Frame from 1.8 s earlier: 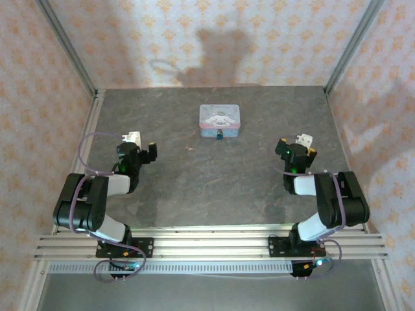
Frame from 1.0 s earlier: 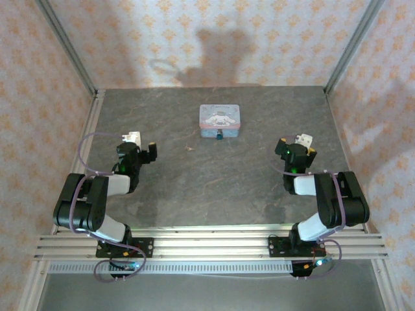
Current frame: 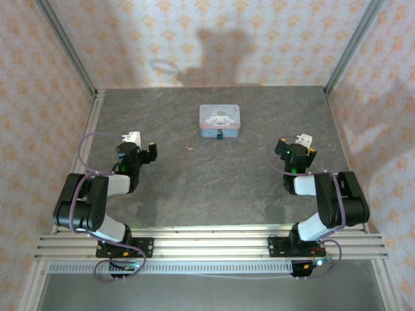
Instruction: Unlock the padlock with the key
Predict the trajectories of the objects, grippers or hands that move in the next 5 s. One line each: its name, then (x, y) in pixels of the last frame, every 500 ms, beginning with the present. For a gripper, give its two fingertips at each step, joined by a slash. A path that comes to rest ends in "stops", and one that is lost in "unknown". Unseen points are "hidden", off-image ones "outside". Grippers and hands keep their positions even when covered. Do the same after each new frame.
robot's left gripper: (128, 145)/(151, 144) (123, 132)/(146, 128) (157, 154)/(172, 151) (144, 162)/(159, 157) (147, 168)/(161, 163) (147, 168)/(162, 162) (146, 169)/(161, 164) (146, 167)/(160, 162) (145, 167)/(159, 162) (143, 169)/(157, 162) (149, 167)/(160, 159)
robot's right gripper: (286, 140)/(307, 148) (288, 126)/(308, 135) (238, 147)/(252, 150) (190, 139)/(198, 138) (185, 147)/(193, 144) (184, 151)/(192, 147) (184, 152)/(190, 148) (186, 152)/(187, 151) (189, 153)/(189, 153) (190, 155)/(190, 154) (192, 157)/(192, 157)

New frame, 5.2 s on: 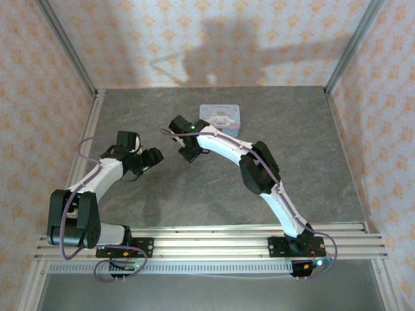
small metal keys on ring: hidden hidden hidden (188, 140) (187, 147) (187, 148) (187, 147) (188, 147) (188, 148) (190, 150) (191, 152)
robot's left gripper: (149, 166)/(161, 158) (152, 160)/(163, 152) (160, 141)/(172, 143) (167, 141)/(174, 147) (180, 144)/(186, 154) (182, 145)/(187, 154) (183, 146)/(187, 152) (184, 149)/(185, 149) (184, 150)/(184, 150) (185, 152)/(185, 153) (187, 152)/(187, 152)
robot's right gripper: (193, 154)/(193, 154) (191, 142)/(191, 142) (191, 133)/(191, 133) (193, 139)/(193, 139) (192, 148)/(192, 148) (191, 149)/(191, 148) (189, 148)/(190, 148) (192, 146)/(193, 146) (192, 146)/(192, 146) (206, 140)/(208, 139) (207, 157)/(215, 150)

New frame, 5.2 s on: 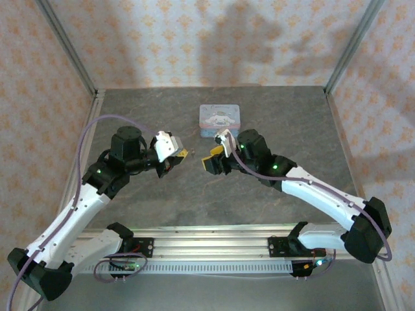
small metal keys on ring: (192, 152) (192, 153) (192, 152) (192, 152) hidden hidden (226, 174) (226, 174) (228, 176) (229, 178) (229, 180)
robot's left gripper: (187, 152)/(187, 152) (187, 153)/(187, 153) (187, 152)/(187, 152) (187, 152)/(187, 153) (183, 155)/(189, 168) (180, 154)/(188, 162) (178, 162)/(187, 168) stops
robot's right gripper: (203, 160)/(211, 153) (194, 157)/(200, 148) (192, 155)/(196, 150) (196, 157)/(196, 156) (205, 159)/(206, 159) (211, 163)/(211, 163) (224, 163)/(230, 162) (222, 167)/(226, 166) (224, 170)/(230, 169) (227, 174)/(229, 173) (228, 174)/(228, 174)

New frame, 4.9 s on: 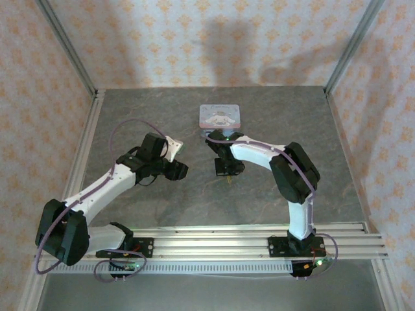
small metal keys on ring: (229, 179) (230, 180) (230, 181) (231, 182) hidden (207, 168) (200, 167) (197, 166) (196, 165) stops
robot's left gripper: (178, 166)/(187, 170) (177, 164)/(186, 169) (177, 164)/(186, 169) (176, 164)/(185, 168) (168, 161)/(177, 161) (172, 154)/(181, 156) (181, 157)/(189, 167) (185, 155)/(192, 167) (190, 158)/(197, 170) (189, 155)/(195, 166) (191, 157)/(194, 164)
robot's right gripper: (228, 174)/(228, 174) (225, 173)/(233, 173) (225, 179)/(232, 178) (230, 178)/(230, 178) (229, 170)/(229, 170) (212, 163)/(212, 163) (198, 160)/(198, 160) stops

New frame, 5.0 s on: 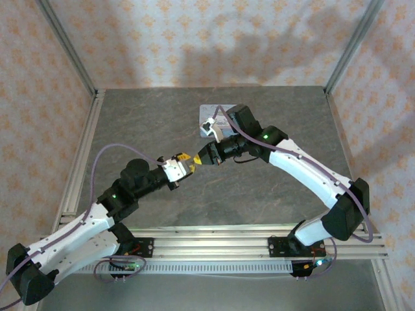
small metal keys on ring: (194, 164) (195, 165) (196, 168) (198, 175) (199, 177) (199, 177) (200, 176) (200, 175) (200, 174) (200, 171) (202, 166)
robot's left gripper: (191, 157)/(194, 164) (194, 160)/(194, 160) (196, 169)/(196, 169) (198, 176)/(198, 176) (198, 178)/(198, 178) (197, 178)/(197, 178) (198, 176)/(198, 176) (198, 175)/(198, 175) (198, 175)/(198, 175) (198, 170)/(199, 177) (192, 168)/(195, 182)
robot's right gripper: (196, 160)/(196, 160) (197, 160)/(199, 159) (208, 166)/(214, 159) (208, 180)/(211, 169) (202, 181)/(203, 173) (200, 179)/(200, 179) (202, 177)/(202, 176) (201, 184)/(206, 169) (197, 178)/(199, 172) (204, 165)/(204, 165) (204, 164)/(204, 164)

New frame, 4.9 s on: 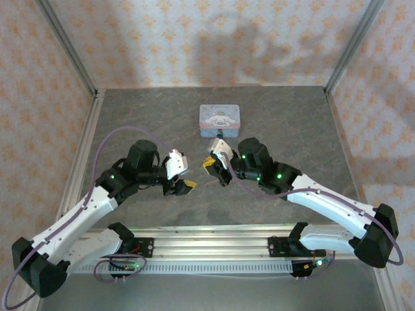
small metal keys on ring: (203, 167) (200, 163) (196, 161) (197, 162) (198, 166) (202, 179) (201, 181) (200, 181) (197, 179) (198, 165) (198, 152)
robot's left gripper: (193, 171)/(196, 184) (192, 159)/(197, 171) (192, 156)/(197, 167) (195, 160)/(196, 162) (193, 164)/(193, 164) (197, 180)/(197, 180) (197, 183)/(197, 183) (198, 182)/(198, 182) (195, 179)/(195, 179) (187, 161)/(191, 174) (184, 147)/(190, 153)
robot's right gripper: (204, 164)/(204, 163) (202, 161)/(202, 161) (199, 159)/(199, 159) (198, 160)/(199, 160) (201, 167)/(206, 161) (213, 179)/(219, 168) (205, 185)/(207, 177) (202, 181)/(203, 176) (200, 178)/(200, 178) (199, 169)/(199, 169) (198, 153)/(198, 153)

